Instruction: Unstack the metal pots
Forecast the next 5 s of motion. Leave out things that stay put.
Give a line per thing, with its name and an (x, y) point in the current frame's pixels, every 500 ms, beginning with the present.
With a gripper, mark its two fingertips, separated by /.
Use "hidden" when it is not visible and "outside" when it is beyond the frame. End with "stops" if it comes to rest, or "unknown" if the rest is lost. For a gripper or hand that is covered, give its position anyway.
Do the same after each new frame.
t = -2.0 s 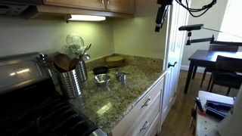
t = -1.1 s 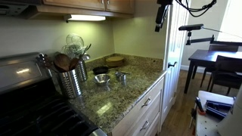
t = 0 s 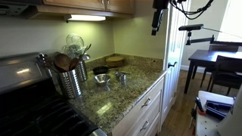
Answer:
gripper: (156, 31)/(153, 35) (148, 38)/(146, 42) (140, 46)/(138, 51) (136, 51)/(135, 56) (136, 51)/(135, 57) (136, 58)/(134, 63) (133, 63)/(130, 69) (131, 68)/(128, 74) (130, 69)/(127, 75) (128, 72)/(126, 75) (128, 73)/(127, 75)

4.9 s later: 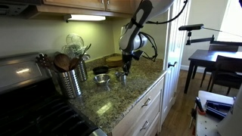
small metal measuring cup: (122, 75) (122, 75) (121, 73) (125, 70) (129, 68) (132, 71) (134, 73) (135, 74) stops
gripper: (128, 73)/(127, 75) (128, 73)/(127, 75) (127, 70)/(126, 71) (131, 67)/(130, 69) (134, 66)/(133, 67) (137, 68)/(136, 70) (140, 71)/(138, 73) (140, 72)/(139, 74) (142, 71)/(138, 75) (141, 68)/(135, 73) (138, 64)/(129, 67)

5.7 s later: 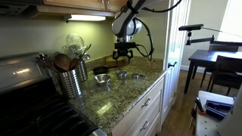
medium metal measuring cup: (121, 74) (121, 74) (121, 74) (121, 74) (118, 74) (117, 74) stops
gripper: (129, 63)/(118, 64) (126, 69)/(115, 69) (125, 73)/(114, 73) (122, 77)/(114, 77) (119, 78)/(116, 78) (118, 78)/(117, 78) (118, 77)/(117, 77) (118, 76)/(117, 76) (118, 74)/(117, 74) (118, 74)/(117, 74) (119, 71)/(118, 72)

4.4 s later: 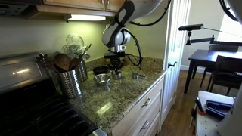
medium metal measuring cup: (116, 73) (116, 73) (117, 72) (118, 73) (120, 74) (122, 76) (125, 79) (125, 80) stops
gripper: (117, 74)/(117, 74) (119, 72)/(118, 72) (120, 69)/(119, 70) (122, 70)/(121, 70) (124, 72)/(123, 72) (126, 76)/(125, 76) (129, 77)/(128, 78) (131, 79)/(130, 79) (132, 80)/(131, 81) (131, 81)/(130, 82) (132, 78)/(128, 83)

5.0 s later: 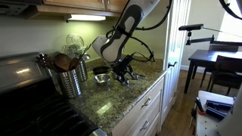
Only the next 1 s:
gripper: (132, 78)/(128, 83) (132, 74)/(124, 82) (127, 71)/(118, 78)

